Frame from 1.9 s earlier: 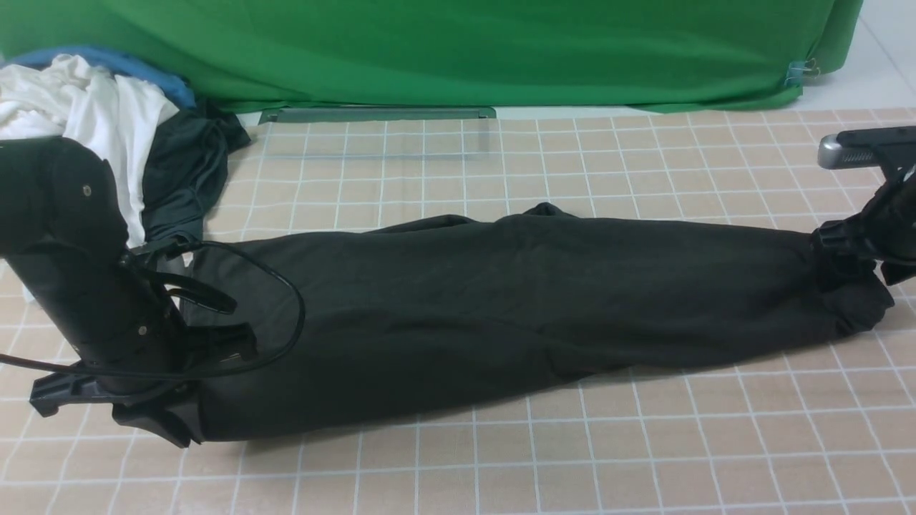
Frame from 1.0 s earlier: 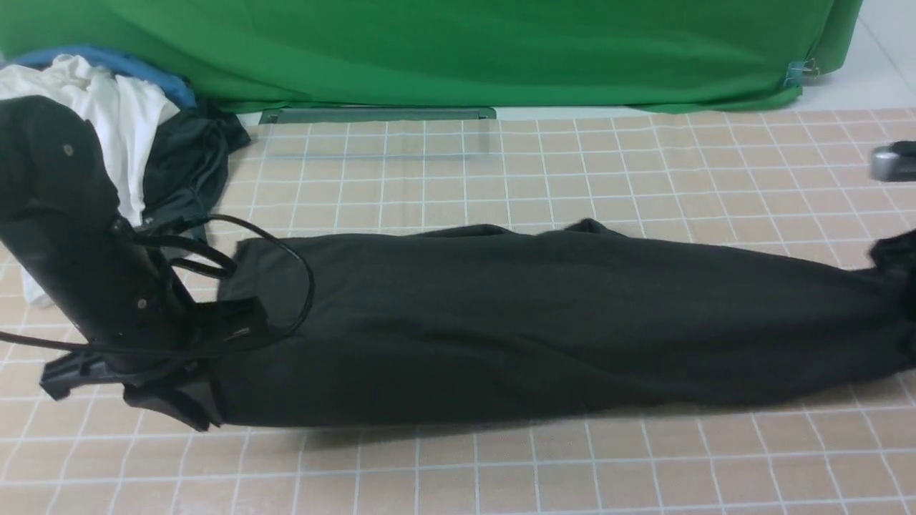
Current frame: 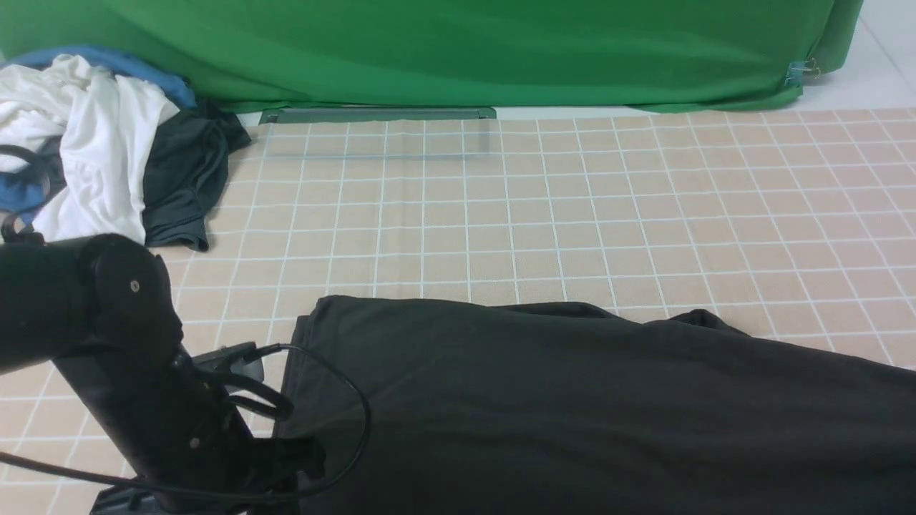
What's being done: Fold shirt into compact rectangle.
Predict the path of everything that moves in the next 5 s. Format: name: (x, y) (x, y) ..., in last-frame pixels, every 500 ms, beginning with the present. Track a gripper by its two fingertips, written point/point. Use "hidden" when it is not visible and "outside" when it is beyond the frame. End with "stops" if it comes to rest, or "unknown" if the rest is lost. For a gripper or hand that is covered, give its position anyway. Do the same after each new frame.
dark grey shirt: (590, 415) (590, 415) (590, 415) (597, 413) (605, 410) (543, 404) (504, 413) (497, 414) stops
robot's left gripper: outside (235, 491)/(314, 478) (240, 482)/(318, 467) (221, 398)/(297, 392) (233, 277)/(277, 275) (181, 232)/(183, 231) (166, 228)/(168, 227) (166, 227)/(169, 226) (166, 222)/(168, 222) (166, 240)/(168, 239) (301, 342)/(303, 342)
robot's right gripper: outside outside outside outside outside (614, 286)/(628, 287) (399, 361)/(418, 361) (343, 381)/(412, 374) (452, 406)/(456, 404) (430, 458)/(434, 456) (675, 348)/(678, 345)

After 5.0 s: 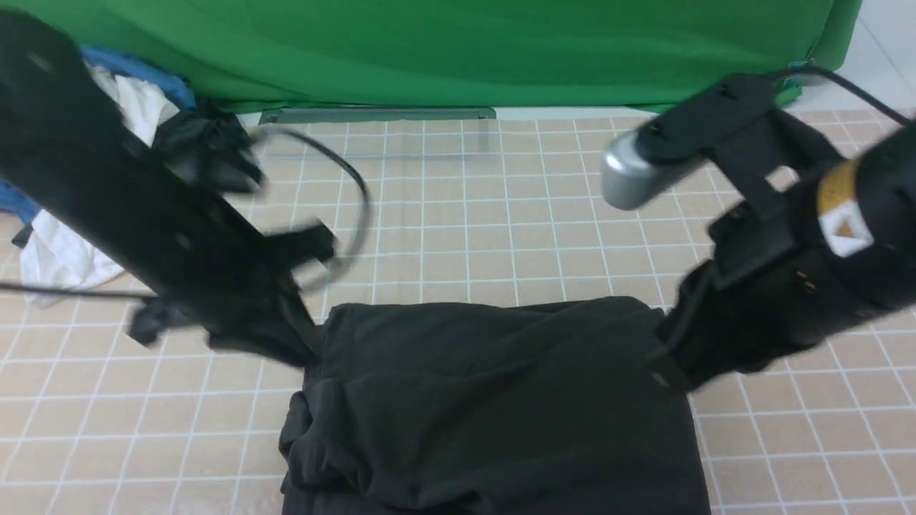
robot's left gripper: (301, 342)/(303, 342) (302, 457)/(304, 457) (267, 315)/(270, 314) (266, 293)/(268, 293) (264, 293)/(266, 293) (269, 281)/(271, 281) (268, 267)/(271, 266) (272, 214)/(274, 214) (234, 213)/(237, 213) (258, 304)/(260, 303) (219, 404)/(221, 404)
robot's right gripper: (675, 348)/(678, 345) (736, 377)/(740, 375) outside outside outside outside outside outside outside stops

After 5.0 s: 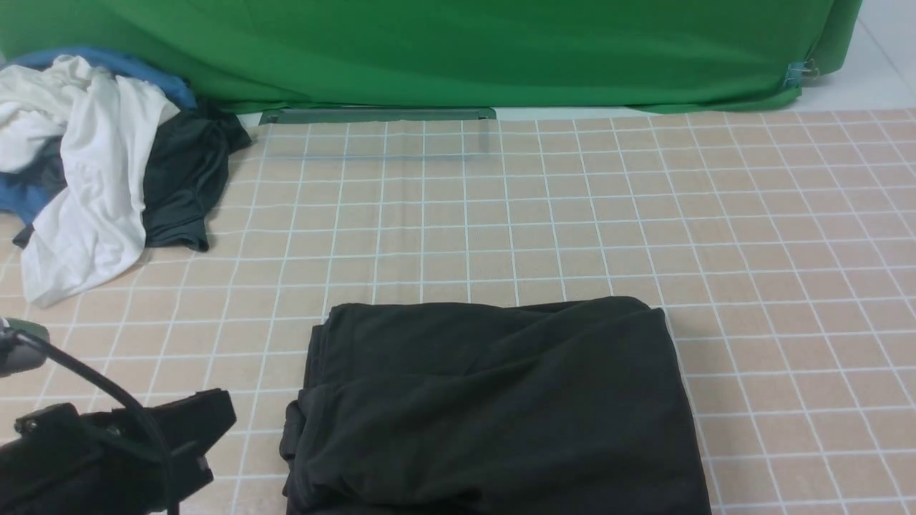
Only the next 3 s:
robot's left gripper: (219, 404)/(221, 404) (185, 384)/(188, 385) (47, 424)/(50, 424) (37, 438)/(39, 437) (29, 449)/(32, 449) stops

